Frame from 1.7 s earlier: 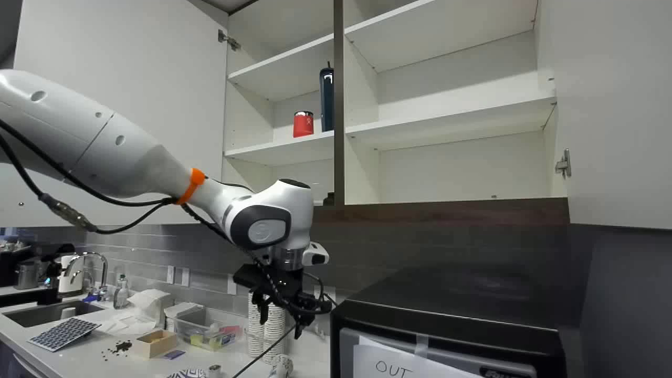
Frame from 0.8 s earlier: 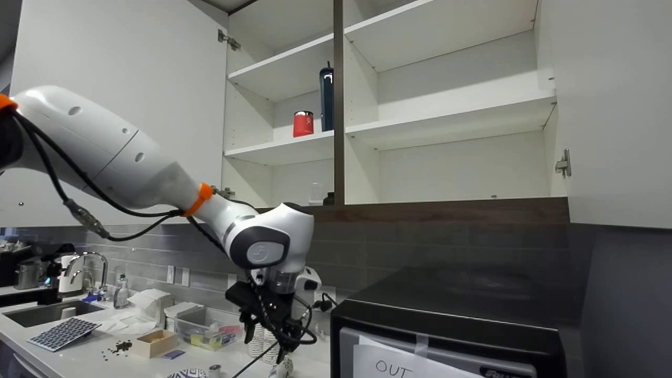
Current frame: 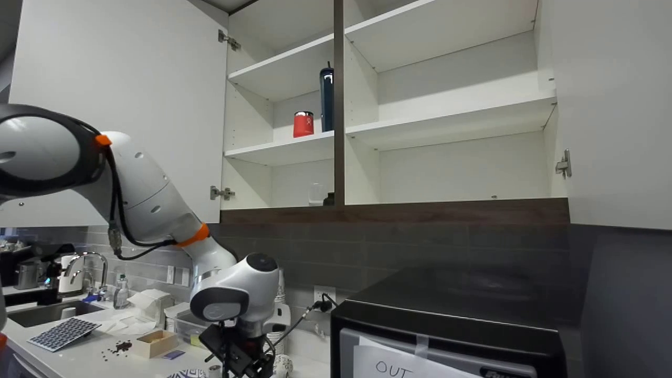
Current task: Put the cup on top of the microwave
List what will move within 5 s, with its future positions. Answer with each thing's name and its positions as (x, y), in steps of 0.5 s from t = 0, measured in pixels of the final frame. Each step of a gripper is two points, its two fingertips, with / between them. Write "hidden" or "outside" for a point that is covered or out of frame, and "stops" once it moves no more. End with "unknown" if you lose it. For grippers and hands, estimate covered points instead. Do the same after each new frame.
gripper: outside/(234, 363) outside/(230, 368) outside/(240, 363) outside/(245, 370) outside outside outside outside outside outside (273, 371)/(272, 369)

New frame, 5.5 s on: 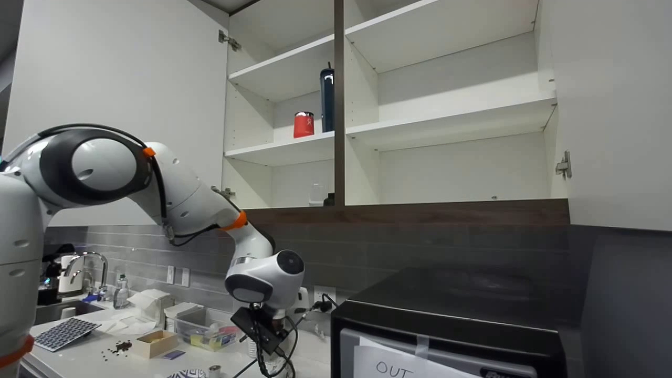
patterned paper cup: (273, 366) (275, 371) (275, 371) (275, 371) (279, 341) (285, 305) (297, 274) (307, 261) (317, 248) (332, 243) (348, 238)
gripper: (264, 340)/(262, 339) (265, 346)/(264, 345) (266, 346)/(264, 345) (266, 346)/(264, 345) (267, 330)/(265, 329) (277, 298)/(275, 298) (286, 272)/(284, 273) (298, 255)/(296, 256) (304, 249)/(302, 250) (322, 230)/(320, 231) (337, 229)/(335, 230)

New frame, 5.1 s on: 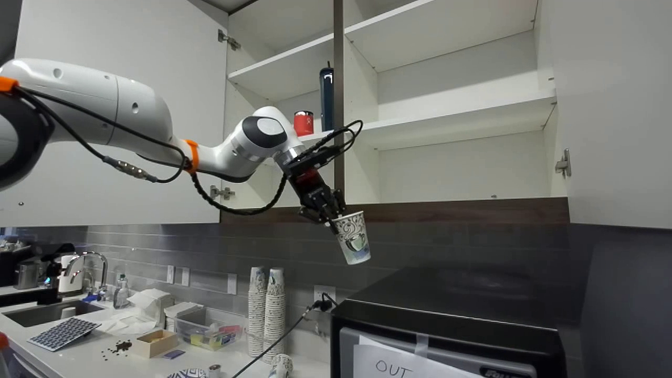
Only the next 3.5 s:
patterned paper cup: (353, 237) (366, 244) (368, 260) (368, 264) (372, 261) (378, 268) stops
gripper: (341, 232)/(339, 233) (355, 236)/(353, 237) (357, 249)/(355, 250) (358, 254)/(355, 254) (361, 250)/(358, 251) (371, 244)/(355, 249) (382, 219)/(348, 232) (367, 210)/(333, 223)

